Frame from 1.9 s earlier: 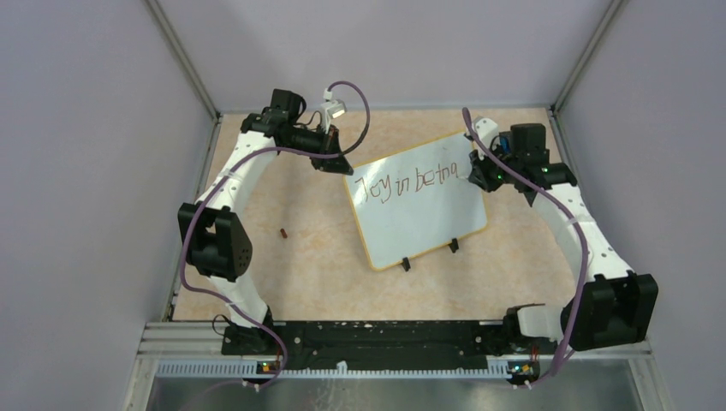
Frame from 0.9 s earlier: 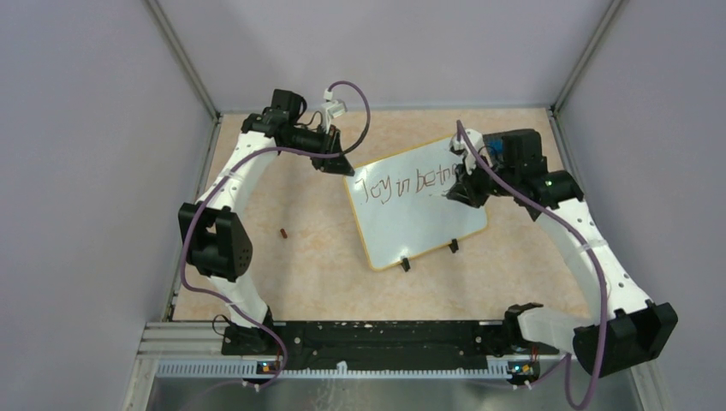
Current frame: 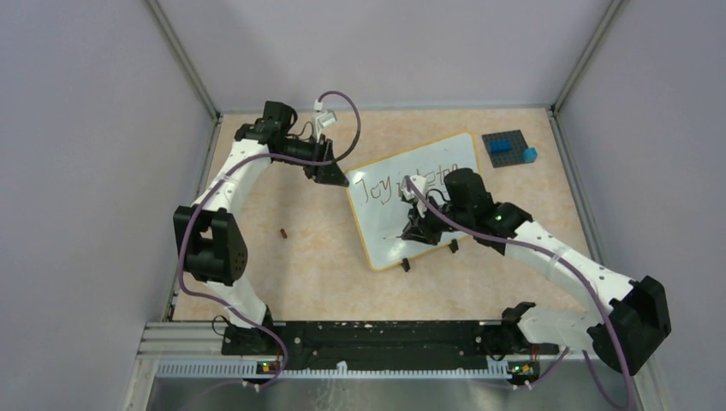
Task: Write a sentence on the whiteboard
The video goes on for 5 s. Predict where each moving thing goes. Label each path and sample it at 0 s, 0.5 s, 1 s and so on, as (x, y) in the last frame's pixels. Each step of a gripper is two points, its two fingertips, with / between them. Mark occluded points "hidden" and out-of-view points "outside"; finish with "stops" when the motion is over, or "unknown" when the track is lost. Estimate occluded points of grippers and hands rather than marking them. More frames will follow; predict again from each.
robot's right gripper: (402, 234)/(403, 233) (403, 231)/(403, 231) (404, 229)/(405, 229) (401, 228)/(402, 227) (398, 232)/(399, 231) (401, 234)/(401, 234) (404, 232)/(404, 231) (404, 228)/(404, 227) (405, 232)/(405, 231) (410, 231)/(410, 231) (410, 218)/(410, 217)

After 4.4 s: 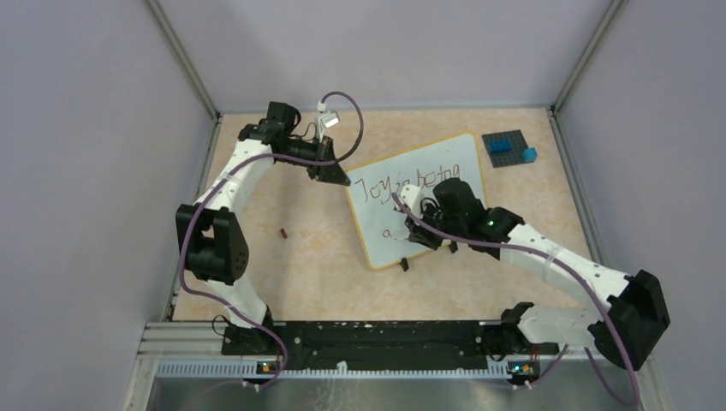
white marker: (408, 238) (407, 230) (406, 221) (408, 232) (414, 236) (413, 230) (411, 227) (417, 221) (417, 231) (416, 227) (414, 221)
robot's right gripper: (410, 235)/(410, 235) (410, 219)/(410, 218) (407, 216)/(407, 215) (409, 231)/(409, 230) (416, 235)/(416, 235) (415, 225)/(415, 224) (411, 225)/(412, 224) (418, 218)/(418, 217) (416, 232)/(417, 231) (418, 224)/(418, 224) (415, 219)/(415, 218)

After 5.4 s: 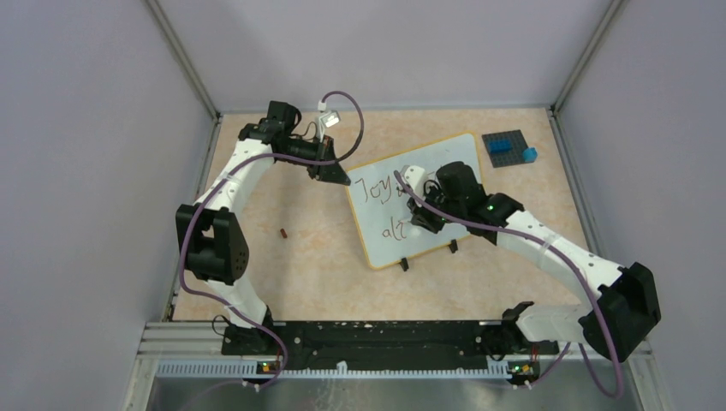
white marker: (413, 220) (415, 223) (418, 226) (420, 229) (421, 230) (423, 230) (424, 222) (425, 223) (427, 226) (431, 223) (436, 220)
robot's right gripper: (413, 219)/(413, 218) (415, 220)/(416, 219) (420, 228)/(421, 228) (420, 223)/(420, 223) (421, 224)/(421, 223) (424, 231)/(425, 231) (425, 218)/(425, 217) (428, 222)/(429, 221) (427, 223)/(428, 222) (435, 220)/(435, 220) (436, 218)/(437, 217)

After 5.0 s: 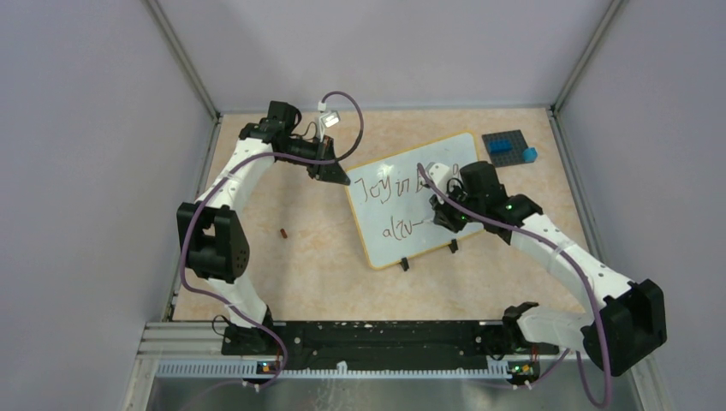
robot's left gripper: (349, 181)/(350, 181) (349, 181)/(350, 181) (349, 181)/(350, 181) (349, 181)/(350, 181) (349, 181)/(350, 181) (350, 181)/(350, 181) (350, 181)/(350, 181) (350, 181)/(350, 181) (347, 165)/(353, 171) (302, 143)/(318, 152) (269, 221)/(284, 228)

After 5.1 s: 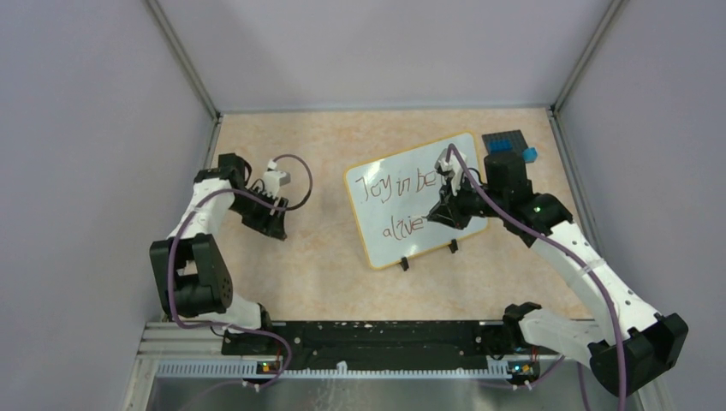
white marker: (429, 217) (429, 217) (429, 217) (424, 208) (413, 195) (402, 186) (396, 181) (395, 179) (392, 181) stops
red marker cap: (284, 233) hidden hidden (287, 180) (325, 172) (349, 188) stops
robot's left gripper: (269, 230)/(284, 237) (279, 224)/(291, 231) (282, 235)/(286, 237) (285, 182)/(285, 183) (323, 159)/(324, 160) (352, 195)/(352, 196) stops
robot's right gripper: (429, 214)/(429, 213) (429, 214)/(429, 213) (429, 214)/(429, 214) (426, 206)/(426, 205) (412, 193)/(412, 192) (398, 184)/(398, 183) (396, 177)/(396, 176) (396, 176)/(396, 176) (392, 179)/(392, 179) (389, 182)/(389, 182) (389, 185)/(389, 184)

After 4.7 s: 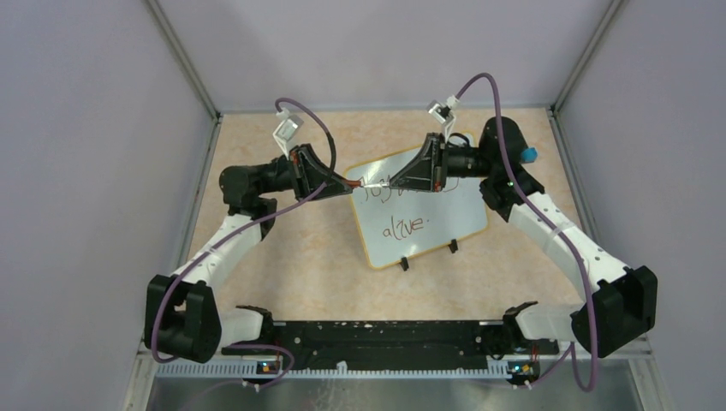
red marker cap: (354, 184) (352, 188) (353, 188) (357, 188) (364, 179) (366, 176) (366, 176) (366, 174) (369, 173) hidden hidden
robot's left gripper: (352, 187)/(352, 187) (350, 191)/(350, 191) (351, 191)/(351, 191) (356, 192)/(356, 192) (367, 184)/(367, 184) (369, 180)/(369, 180) (369, 184)/(369, 184) (364, 171)/(364, 174) (343, 140)/(351, 161) (366, 183)/(370, 204) (372, 201)/(373, 207)
robot's right gripper: (389, 184)/(389, 183) (389, 185)/(389, 185) (389, 185)/(389, 185) (388, 186)/(388, 185) (383, 178)/(383, 178) (383, 174)/(383, 174) (382, 177)/(382, 177) (383, 168)/(384, 168) (390, 177)/(390, 177) (382, 198)/(382, 198) (379, 199)/(380, 199)

